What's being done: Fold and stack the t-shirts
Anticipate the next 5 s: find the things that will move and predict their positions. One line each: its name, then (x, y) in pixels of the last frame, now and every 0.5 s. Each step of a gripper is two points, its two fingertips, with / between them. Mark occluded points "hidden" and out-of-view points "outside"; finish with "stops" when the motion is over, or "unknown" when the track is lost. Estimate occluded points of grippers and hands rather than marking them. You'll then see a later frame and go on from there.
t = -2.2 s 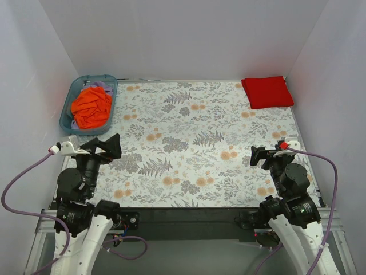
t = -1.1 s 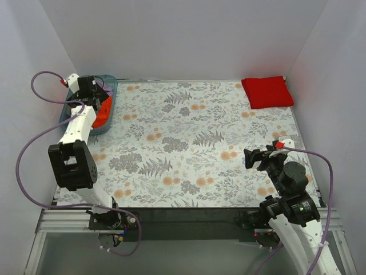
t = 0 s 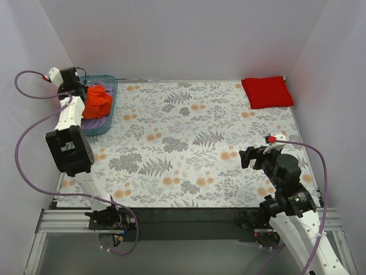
orange t-shirt: (93, 102) (95, 90) (152, 74) (178, 112) (189, 160) (189, 160) (189, 156) (187, 150) (186, 147) stops
robot's left gripper: (80, 93)/(81, 91) (81, 78)/(82, 77) (124, 42)/(126, 41) (137, 54)/(143, 53) (129, 135)/(145, 130) (140, 144)/(153, 141) (147, 145)/(159, 142) (141, 143)/(152, 140) (136, 143)/(147, 139) (133, 145)/(143, 140) (140, 123)/(147, 119)
robot's right gripper: (240, 150)/(259, 147) (240, 151)/(259, 147) (239, 151)/(258, 147) (240, 144)/(259, 138) (227, 154)/(243, 151) (225, 152)/(234, 152) (220, 145)/(228, 145) (199, 107)/(206, 107) (230, 121)/(238, 121) (252, 148)/(255, 149) (254, 155)/(256, 156)

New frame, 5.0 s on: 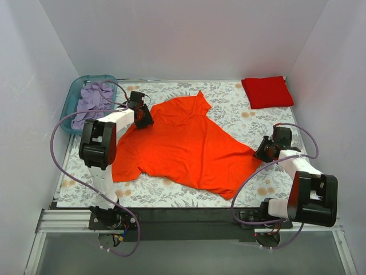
orange t-shirt: (185, 147) (181, 148) (178, 152) (178, 152) (177, 149) (174, 145) (170, 145) (170, 146) (170, 146) (170, 146) (172, 149)
robot's left gripper: (146, 126)/(152, 123) (130, 141)/(133, 137) (134, 128)/(141, 122) (161, 114)/(165, 112) (155, 110)/(158, 109) (139, 109)/(141, 107) (130, 113)/(138, 108) (130, 130)/(142, 124) (127, 158)/(141, 152) (128, 150)/(141, 144) (130, 148)/(143, 143)
robot's right gripper: (254, 155)/(256, 156) (258, 145)/(260, 146) (256, 131)/(257, 132) (253, 137)/(254, 137) (253, 135)/(255, 135) (250, 121)/(252, 122) (250, 118)/(253, 119) (236, 142)/(241, 143) (237, 154)/(244, 156) (235, 142)/(241, 144) (229, 141)/(235, 143)

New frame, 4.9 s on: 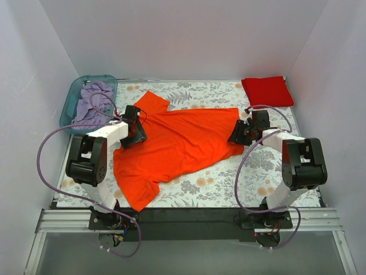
orange t-shirt: (170, 146) (179, 157) (179, 169) stops
robot's left gripper: (130, 147)/(142, 141) (136, 175)/(147, 167) (135, 145)/(149, 138) (140, 119)/(149, 117) (143, 119)/(151, 118) (147, 118)/(148, 117) (145, 118)/(153, 117) (145, 118)/(153, 118) (149, 118)/(153, 118) stops
robot's right gripper: (228, 140)/(235, 141) (237, 162)/(245, 165) (242, 144)/(251, 146) (244, 132)/(253, 134) (244, 133)/(253, 134) stops

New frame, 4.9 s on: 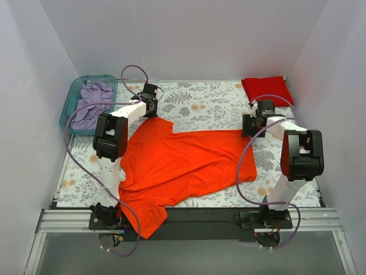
orange t-shirt: (179, 169) (179, 169) (179, 169) (177, 164) (178, 125) (169, 91) (185, 131) (190, 154) (196, 154) (196, 151) (195, 148)
robot's left gripper: (150, 116)/(151, 117) (149, 117)/(151, 117) (149, 117)/(150, 117) (146, 116)/(147, 116) (129, 69)/(131, 69) (57, 55)/(59, 54) (93, 45)/(95, 45) (149, 108)/(150, 108) (152, 96)/(153, 96) (152, 95)/(153, 95) (151, 86)/(152, 86)
robot's right gripper: (242, 136)/(252, 136) (244, 132)/(250, 132) (242, 131)/(248, 130) (241, 128)/(241, 128) (253, 89)/(253, 89) (286, 92)/(286, 92) (285, 90)/(285, 90) (256, 120)/(256, 120) (255, 108)/(255, 108) (257, 105)/(257, 105) (255, 104)/(255, 104)

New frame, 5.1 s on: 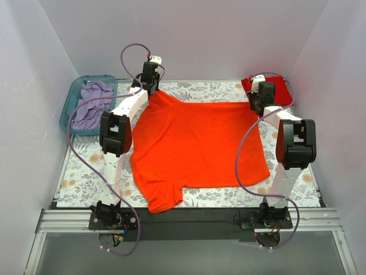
orange t-shirt: (195, 147) (194, 148) (194, 149) (194, 155) stops
robot's left gripper: (151, 85)/(152, 85) (149, 93)/(151, 93) (147, 95)/(149, 95) (148, 115)/(149, 115) (146, 121)/(148, 121) (149, 142)/(153, 141) (137, 132)/(148, 124) (140, 128)/(149, 121) (145, 127)/(148, 125) (143, 133)/(144, 132) (135, 135)/(141, 128)
robot's right gripper: (255, 103)/(255, 103) (255, 103)/(255, 103) (257, 109)/(257, 109) (258, 116)/(258, 116) (257, 120)/(257, 120) (254, 130)/(260, 130) (243, 124)/(251, 124) (245, 123)/(252, 124) (249, 124)/(257, 126) stops

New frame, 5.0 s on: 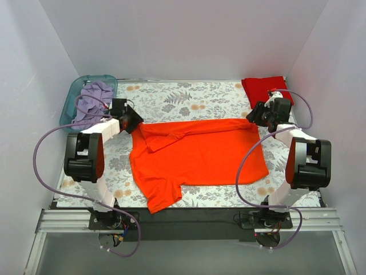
robot's left gripper: (137, 127)/(143, 121) (138, 126)/(141, 123) (131, 125)/(132, 124) (131, 125)/(137, 119) (126, 122)/(139, 112) (156, 128)/(172, 127) (163, 133)/(178, 134) (170, 137)/(182, 138) (180, 153)/(192, 155) (149, 153)/(158, 148) (144, 156)/(151, 150)
robot's right gripper: (247, 116)/(254, 118) (248, 117)/(253, 119) (254, 119)/(257, 121) (254, 118)/(258, 121) (252, 119)/(258, 122) (228, 135)/(234, 135) (224, 141)/(229, 141) (224, 142)/(229, 142) (223, 141)/(229, 141) (199, 143)/(203, 144) (180, 142)/(183, 144)

